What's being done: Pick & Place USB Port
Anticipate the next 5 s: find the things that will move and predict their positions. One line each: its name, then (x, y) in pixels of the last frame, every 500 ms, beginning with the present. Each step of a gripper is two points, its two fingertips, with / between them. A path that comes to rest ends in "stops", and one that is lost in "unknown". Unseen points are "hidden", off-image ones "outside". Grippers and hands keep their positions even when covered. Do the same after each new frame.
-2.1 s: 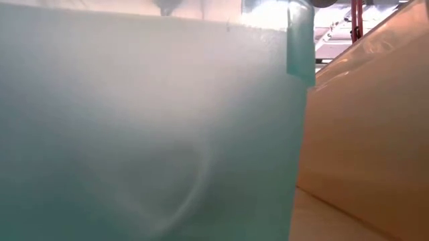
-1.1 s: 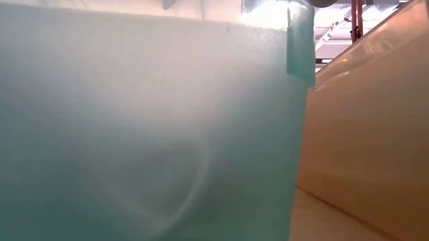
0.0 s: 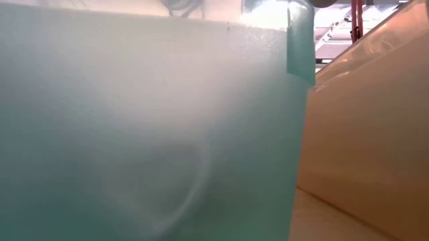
coiled white cable: hidden hidden hidden hidden (278, 7) (349, 15) (370, 39) (384, 29) (385, 34) (378, 49) (379, 47)

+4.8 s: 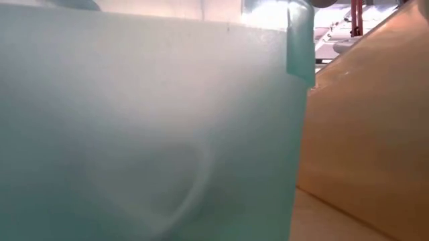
translucent teal bin: (153, 122) (153, 122) (153, 122) (153, 122) (153, 122) (153, 122) (153, 122) (153, 122) (148, 120) (139, 118) (128, 117)
coiled white cable: (381, 47) (377, 46) (381, 40) (381, 40) (381, 40) (381, 40) (381, 40) (381, 40) (382, 40) (384, 39) (387, 39)
right gripper: outside outside outside outside (298, 97)/(322, 100) (282, 99)/(303, 102) (260, 103)/(279, 106) (247, 108)/(264, 112) (241, 116)/(257, 119) (246, 125)/(258, 127) (262, 128)/(273, 129)

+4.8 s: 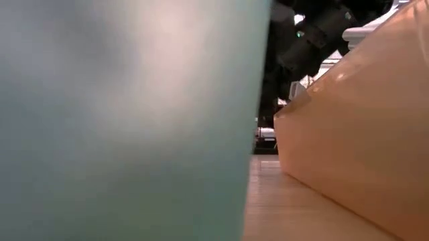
coiled white cable: (387, 39) (387, 39) (397, 30) (417, 17) (421, 15) stops
right gripper: (258, 127)/(269, 129) (267, 129)/(280, 131) (276, 126)/(289, 128) (290, 117)/(305, 120) outside outside outside outside outside (333, 92)/(345, 94) (339, 108)/(359, 108)

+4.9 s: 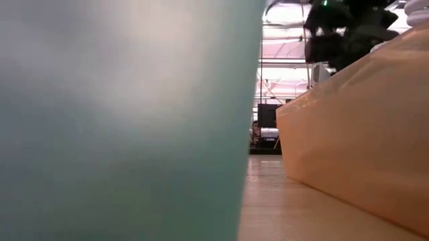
black USB cable: hidden hidden hidden hidden (271, 93) (260, 62) hidden hidden hidden hidden hidden
right gripper: (339, 104)/(359, 104) (339, 126)/(361, 126) (344, 147)/(357, 147) (328, 132)/(335, 133) (258, 88)/(261, 88) (241, 50)/(245, 52) outside outside outside outside outside

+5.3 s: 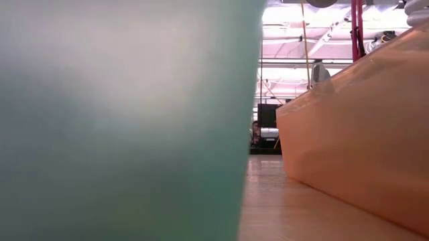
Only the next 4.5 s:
right gripper: outside outside (253, 37)/(261, 38) (292, 51)/(298, 55) (321, 62)/(326, 67) (311, 56)/(315, 60) (303, 51)/(306, 54) (303, 51)/(306, 54) (302, 50)/(306, 53) (305, 47)/(313, 53)

